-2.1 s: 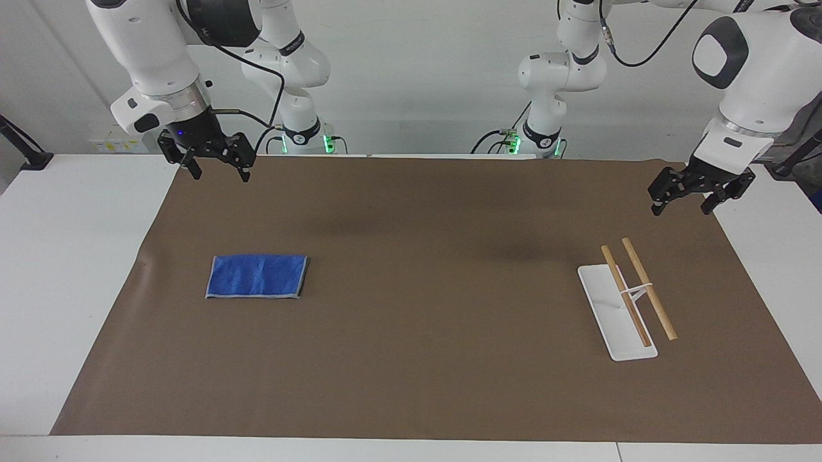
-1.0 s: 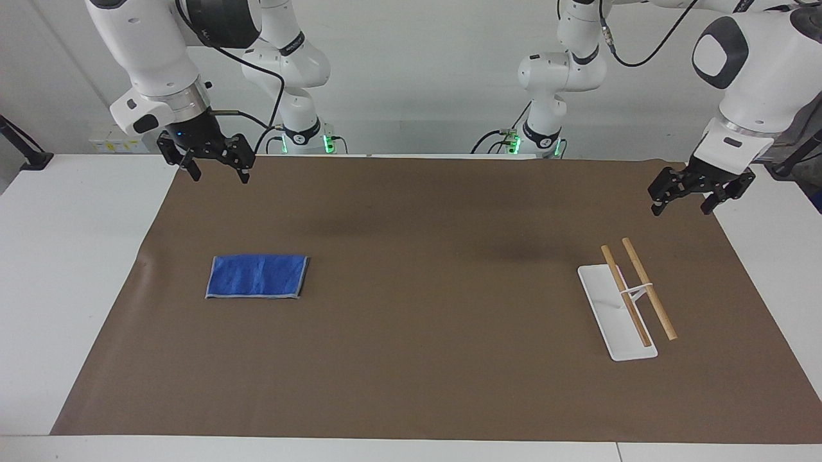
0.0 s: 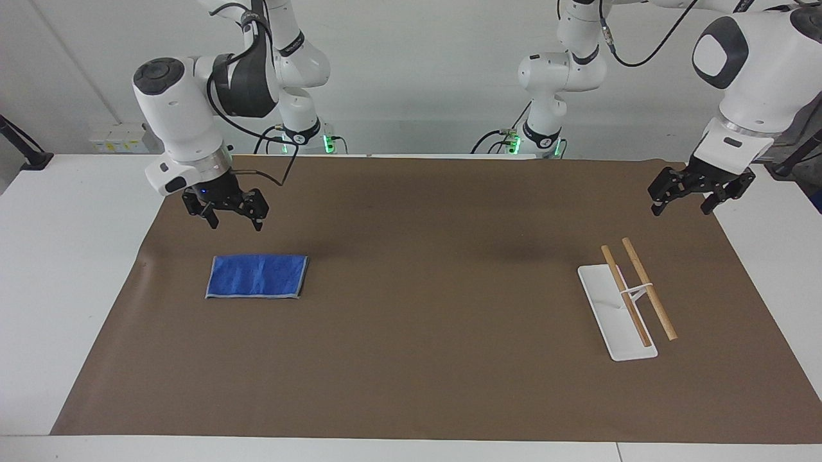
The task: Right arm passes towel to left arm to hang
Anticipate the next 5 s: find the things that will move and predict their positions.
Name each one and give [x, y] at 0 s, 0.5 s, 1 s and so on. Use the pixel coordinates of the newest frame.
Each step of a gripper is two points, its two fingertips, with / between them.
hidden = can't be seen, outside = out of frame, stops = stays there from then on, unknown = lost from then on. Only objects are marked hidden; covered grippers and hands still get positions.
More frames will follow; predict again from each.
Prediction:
blue towel: [257, 276] [257, 276] [257, 276] [257, 277] [257, 278] [286, 274] [322, 264] [355, 251] [385, 237] [420, 223] [430, 219]
robot's left gripper: [658, 212]/[704, 210] [658, 212]/[704, 210] [658, 212]/[704, 210] [658, 212]/[704, 210] [658, 212]/[704, 210] [658, 212]/[704, 210] [658, 212]/[704, 210] [658, 212]/[704, 210] [656, 210]/[703, 209] [611, 213]/[645, 210] [533, 225]/[553, 216]
robot's right gripper: [225, 243]/[264, 245] [235, 266]/[272, 265] [244, 278]/[279, 276] [253, 281]/[274, 280] [264, 281]/[266, 281] [284, 270]/[286, 270] [320, 257]/[321, 257] [356, 243]/[357, 243] [393, 227]/[394, 226] [420, 217]/[422, 217] [420, 217]/[421, 217]

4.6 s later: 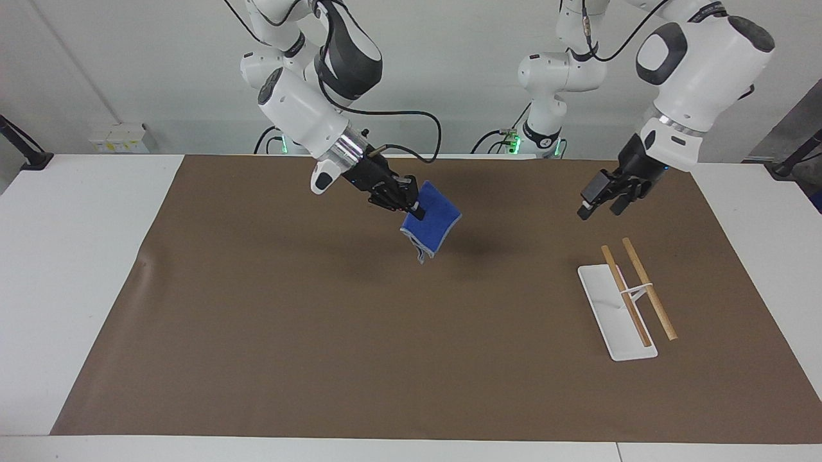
blue towel: [430, 219] [430, 219] [430, 219] [430, 219] [430, 219] [430, 219] [429, 219] [431, 221] [477, 245] [533, 275] [602, 287]
robot's left gripper: [585, 217]/[614, 212] [515, 228]/[532, 217] [482, 232]/[485, 216] [464, 227]/[463, 212] [447, 221]/[449, 206] [442, 223]/[443, 209] [441, 225]/[442, 220] [443, 225]/[443, 224] [478, 243]/[478, 242] [550, 273]/[550, 273] [623, 285]/[624, 285]
robot's right gripper: [420, 217]/[421, 217] [420, 217]/[421, 217] [420, 217]/[421, 217] [420, 217]/[421, 217] [419, 218]/[421, 217] [419, 218]/[421, 217] [419, 218]/[420, 217] [419, 218]/[420, 217] [391, 220]/[416, 214] [332, 209]/[368, 206] [290, 199]/[331, 200]

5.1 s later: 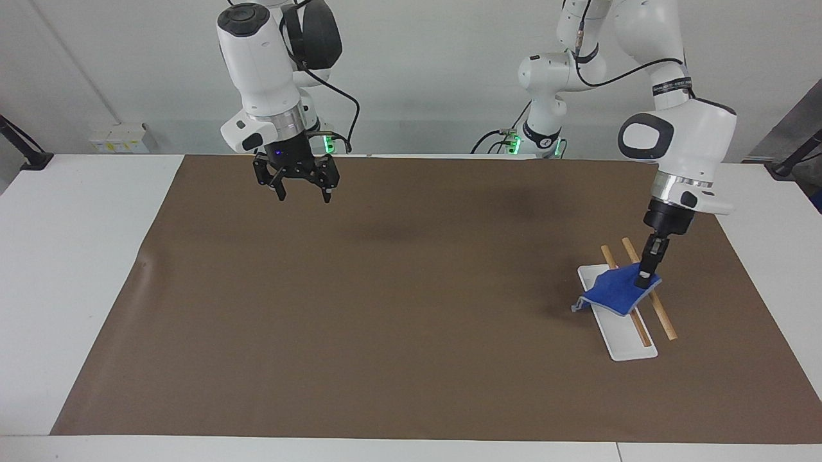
blue towel: [618, 289] [659, 289] [646, 291] [633, 290] [627, 289] stops
robot's left gripper: [641, 286]/[641, 286] [711, 288]/[711, 288] [692, 287]/[692, 286] [668, 276]/[668, 276] [655, 271]/[655, 269] [659, 273]/[662, 265] [692, 260]/[699, 252] [702, 242]/[713, 234] [675, 209]/[693, 204] [673, 198]/[694, 196] [668, 200]/[715, 196]
robot's right gripper: [285, 198]/[326, 200] [274, 200]/[315, 203] [262, 200]/[303, 205] [226, 189]/[268, 194] [205, 180]/[247, 185] [200, 176]/[243, 182] [204, 176]/[247, 181] stops

